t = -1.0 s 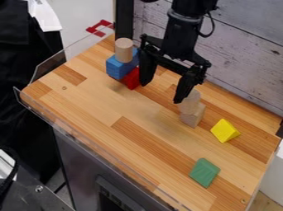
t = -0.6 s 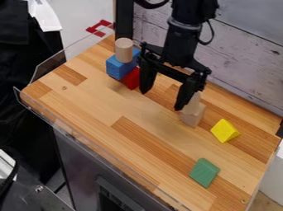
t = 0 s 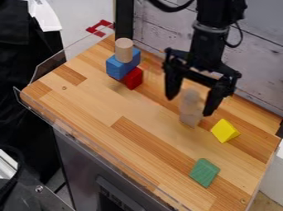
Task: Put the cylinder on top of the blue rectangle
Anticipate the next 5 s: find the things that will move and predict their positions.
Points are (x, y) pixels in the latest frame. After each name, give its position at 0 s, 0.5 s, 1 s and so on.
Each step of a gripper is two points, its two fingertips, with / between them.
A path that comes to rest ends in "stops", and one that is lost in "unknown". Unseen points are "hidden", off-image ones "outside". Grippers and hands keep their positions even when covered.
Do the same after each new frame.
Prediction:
natural wooden cylinder: (190, 101) (190, 101) (190, 101) (188, 101) (171, 79) (142, 33) (131, 26) (128, 28) (124, 29) (124, 35) (123, 36)
black robot gripper: (170, 99)/(206, 115) (167, 90)/(202, 107) (165, 95)/(200, 110) (170, 100)/(196, 111) (157, 81)/(179, 89) (129, 34)/(150, 41) (115, 28)/(137, 33) (112, 31)/(134, 35) (109, 31)/(131, 35) (109, 38)/(130, 42) (111, 41)/(134, 46)

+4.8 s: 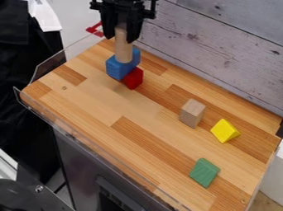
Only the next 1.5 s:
black robot gripper: (109, 39)/(130, 43) (114, 45)/(142, 52) (120, 51)/(154, 61) (126, 58)/(166, 71)

